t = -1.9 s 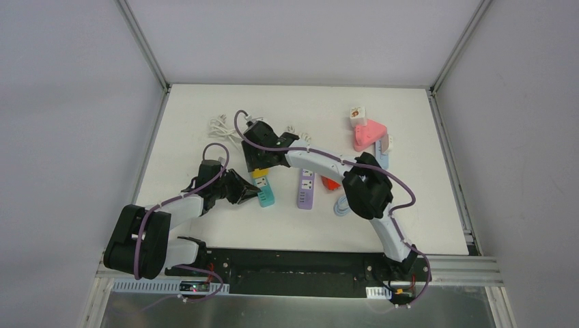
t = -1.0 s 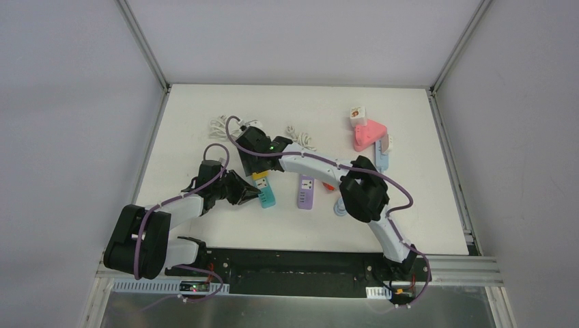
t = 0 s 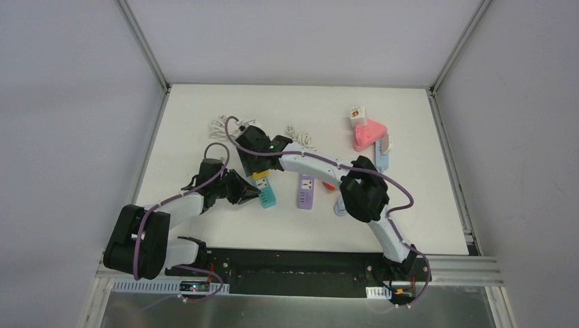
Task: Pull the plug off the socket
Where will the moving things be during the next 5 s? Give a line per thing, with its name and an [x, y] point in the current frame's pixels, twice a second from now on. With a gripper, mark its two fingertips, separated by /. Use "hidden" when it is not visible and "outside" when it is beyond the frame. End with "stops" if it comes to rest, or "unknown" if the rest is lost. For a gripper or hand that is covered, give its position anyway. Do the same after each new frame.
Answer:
yellow cube adapter: [259, 168] [257, 168] [262, 167] [263, 167] [265, 166] [268, 164] [270, 164] [267, 167] [268, 163] [262, 159] [275, 158]
robot's right gripper: [248, 170]/[263, 164] [249, 169]/[264, 162] [252, 168]/[267, 163] [253, 168]/[268, 164] [255, 166]/[270, 163] [256, 167]/[271, 163] [259, 166]/[274, 163] [258, 168]/[273, 163] [259, 168]/[274, 163] [252, 154]/[268, 152] [268, 157]/[284, 155]

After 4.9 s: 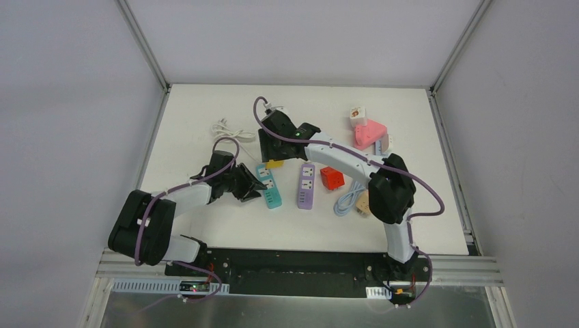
yellow cube adapter: [274, 157] [280, 169] [286, 180] [291, 188] stops
red cube adapter: [332, 178] [332, 178] [332, 178] [332, 178] [332, 178] [332, 178] [331, 176] [325, 170] [325, 165] stops
light blue power strip: [382, 152] [382, 152] [382, 152] [382, 152] hidden [381, 152] [374, 151] [353, 151] [353, 153] [361, 155] [361, 155]
small white plug adapter: [385, 142] [385, 142] [385, 142] [385, 142] [385, 142] [385, 142] [378, 143] [357, 143] [359, 146] [367, 148] [367, 148]
pink triangular socket: [368, 134] [368, 134] [368, 134] [368, 134] [368, 134] [368, 134] [361, 132] [341, 132] [345, 132] [355, 133] [353, 133]
white cube adapter with picture: [357, 116] [357, 116] [357, 116] [357, 116] hidden [357, 116] [352, 114] [334, 113] [335, 115] [342, 114] [342, 115]
small pink plug adapter: [361, 135] [361, 135] [361, 135] [361, 135] hidden [361, 135] [352, 133] [332, 133] hidden hidden hidden
robot's left gripper: [259, 192]/[264, 187] [228, 183]/[246, 171] [204, 198]/[228, 188] [197, 206]/[222, 196] [209, 191]/[231, 184] [238, 158]/[256, 152] [258, 163]/[275, 159] [290, 157]/[306, 154] [333, 148]/[346, 147] [345, 151]/[359, 150] [352, 162]/[367, 165]
robot's right gripper: [265, 156]/[281, 154] [277, 162]/[292, 162] [281, 188]/[297, 187] [283, 172]/[308, 172] [357, 125]/[382, 135] [379, 140]/[393, 149] [373, 142]/[376, 144] [353, 145]/[355, 147] [358, 147]/[364, 150] [365, 148]/[367, 149] [363, 148]/[365, 149]

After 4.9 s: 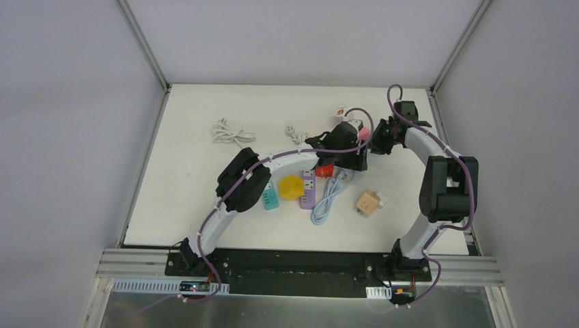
purple power strip: [308, 186] [306, 186] [303, 186] [299, 187] stops
red cube adapter: [325, 165] [322, 166] [318, 166] [315, 166] hidden hidden hidden [311, 165] stops
light blue power strip: [361, 155] [359, 156] [355, 158] [351, 160] [351, 162] [351, 162] [353, 158] [354, 158] [348, 163] stops
small white plug adapter: [367, 148] [365, 149] [362, 151] [359, 153] [359, 155] [358, 156] [366, 143] [372, 141] [370, 162] [372, 164] [375, 162]
pink triangular socket: [354, 133] [351, 135] [347, 135] [345, 135] [345, 136] [344, 136] [343, 136] [343, 138] stops
robot's left gripper: [352, 162]/[366, 165] [350, 163]/[360, 165] [345, 165]/[354, 167] [341, 166]/[350, 169] [340, 166]/[349, 170] [340, 166]/[348, 170] [339, 168]/[348, 171] [339, 170]/[348, 173] [342, 158]/[358, 165] [305, 130]/[332, 139] [286, 120]/[311, 125]
robot's right gripper: [363, 148]/[365, 149] [360, 149]/[362, 151] [358, 150]/[360, 152] [354, 153]/[356, 154] [353, 153]/[355, 155] [352, 152]/[354, 154] [363, 138]/[364, 140] [369, 139]/[370, 141] [370, 160]/[372, 162] [369, 153]/[379, 167] [377, 147]/[388, 162]

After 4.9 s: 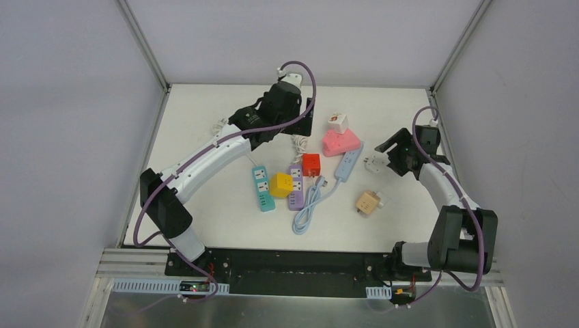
small pink plug adapter: [329, 141] [329, 141] [328, 141] [326, 141] [325, 140] [323, 139] [320, 140] [320, 141] [322, 139] [322, 125] [293, 132]
robot's left gripper: [284, 119]/[310, 125] [311, 123]/[331, 126] [319, 133]/[334, 134] [325, 138]/[333, 139] [328, 139]/[330, 139] [326, 139]/[328, 139] [325, 139]/[328, 139] [323, 139]/[325, 138] [324, 140]/[327, 140] [322, 126]/[324, 125] [293, 129]/[296, 129]
robot's right gripper: [377, 148]/[388, 163] [354, 143]/[364, 156] [346, 140]/[361, 154] [344, 142]/[354, 153] stops

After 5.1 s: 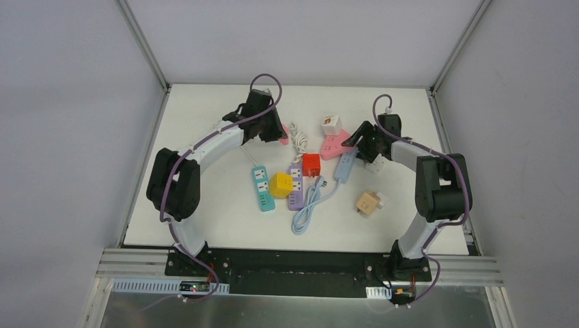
light blue power strip: [346, 164] [346, 166] [346, 170] stops
small pink plug adapter: [284, 135] [275, 155] stops
robot's left gripper: [285, 136]/[288, 135] [266, 153]/[278, 149] [284, 132]/[300, 130] [323, 128]/[345, 129] [328, 131]/[341, 132] [329, 135]/[342, 135] [330, 134]/[342, 134] [331, 132]/[342, 131] [328, 133]/[340, 132] stops
robot's right gripper: [345, 145]/[355, 155] [345, 148]/[355, 157] [344, 151]/[355, 161] stops

